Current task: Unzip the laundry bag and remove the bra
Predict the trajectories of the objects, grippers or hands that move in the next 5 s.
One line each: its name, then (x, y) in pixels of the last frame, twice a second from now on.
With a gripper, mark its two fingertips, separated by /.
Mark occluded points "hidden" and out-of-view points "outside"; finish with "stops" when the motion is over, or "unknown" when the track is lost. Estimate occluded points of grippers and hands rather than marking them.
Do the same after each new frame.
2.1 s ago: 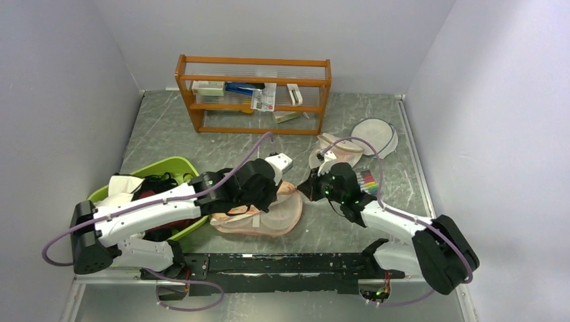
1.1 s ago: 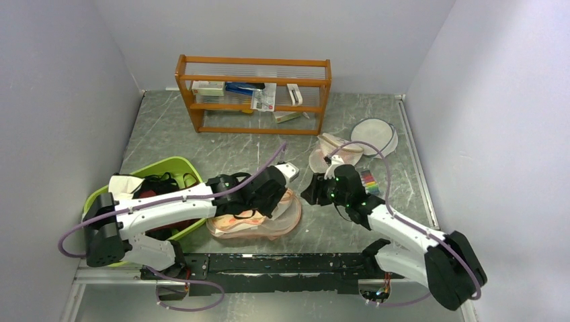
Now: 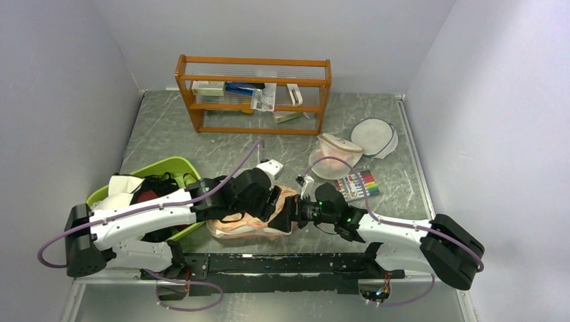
pink floral mesh laundry bag: (255, 213) (258, 213) (264, 213) (265, 212) (267, 199) (268, 191) (271, 190) stops
white bra: (257, 218) (260, 219) (264, 220) (265, 218) (265, 214) (265, 213) (268, 212) (273, 210) stops
robot's left gripper: (260, 200)/(275, 210) (250, 203)/(271, 217) (261, 213)/(277, 227) (257, 192)/(257, 192) (263, 139)/(270, 143) (240, 148)/(263, 160) (232, 207)/(253, 212) (241, 221)/(260, 227) (247, 212)/(268, 223) (255, 210)/(268, 222) (261, 209)/(265, 212)
robot's right gripper: (268, 223)/(282, 217) (278, 202)/(279, 202) (297, 196)/(298, 197) (300, 195)/(305, 196) (311, 187)/(323, 189) (302, 203)/(317, 204) (305, 180)/(316, 181) (319, 175)/(320, 175) (316, 177)/(326, 178) (318, 190)/(331, 192) (318, 191)/(331, 193)

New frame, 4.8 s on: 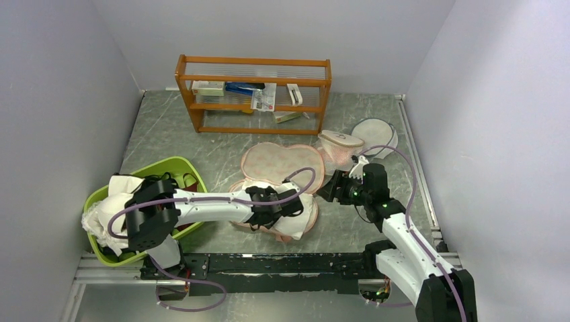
white bra: (275, 210) (275, 210) (275, 210) (279, 206) (239, 156) (194, 141) (162, 162) (161, 173) (162, 184) (163, 187) (166, 192)
robot's left gripper: (258, 209)/(267, 217) (262, 209)/(265, 211) (260, 212)/(262, 214) (265, 197)/(265, 197) (235, 147)/(235, 147) (172, 147)/(172, 147) (153, 169)/(153, 169) (167, 184)/(167, 184) (156, 197)/(156, 197) (159, 203)/(160, 202) (151, 207)/(160, 192)

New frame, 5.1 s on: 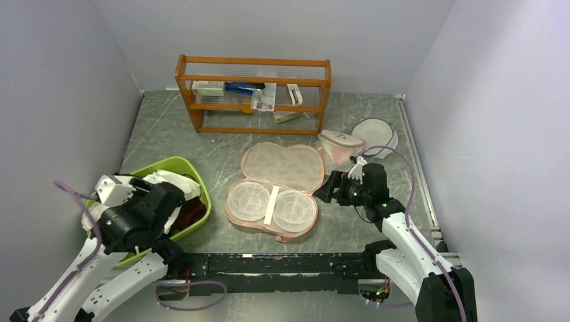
robot's left gripper: (146, 203)/(157, 186) (139, 188)/(163, 169) (189, 170)/(216, 167) (214, 150)/(238, 158) (205, 149)/(231, 159) (205, 148)/(230, 158) (205, 148)/(230, 158) (205, 149)/(231, 159) (205, 149)/(230, 158) (190, 147)/(218, 152) (185, 148)/(214, 151)
robot's right gripper: (315, 193)/(331, 195) (315, 193)/(331, 195) (315, 193)/(331, 195) (308, 175)/(329, 174) (278, 148)/(293, 138) (293, 146)/(300, 135) (297, 152)/(302, 142) (298, 148)/(299, 146) (294, 140)/(295, 140) (280, 151)/(280, 150) (274, 203)/(275, 202)

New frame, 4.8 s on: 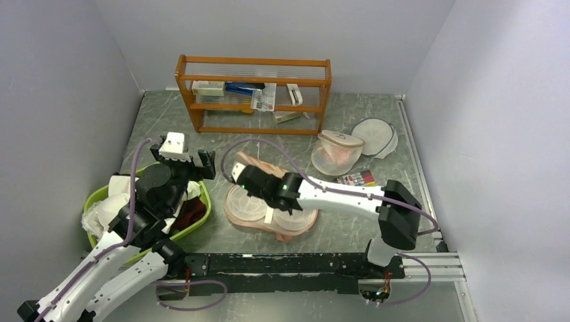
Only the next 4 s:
robot's left gripper: (185, 147)/(213, 151) (184, 148)/(213, 151) (186, 149)/(215, 152) (190, 150)/(218, 154) (188, 150)/(216, 153) (193, 151)/(221, 155) (198, 145)/(225, 147) (152, 94)/(184, 98) (136, 105)/(167, 110)
robot's right gripper: (272, 184)/(273, 183) (276, 225)/(276, 225) (279, 234)/(279, 233) (280, 225)/(281, 225) (270, 225)/(285, 207) (292, 177)/(314, 165) (334, 148)/(360, 144) (374, 120)/(408, 118) (380, 121)/(414, 123)

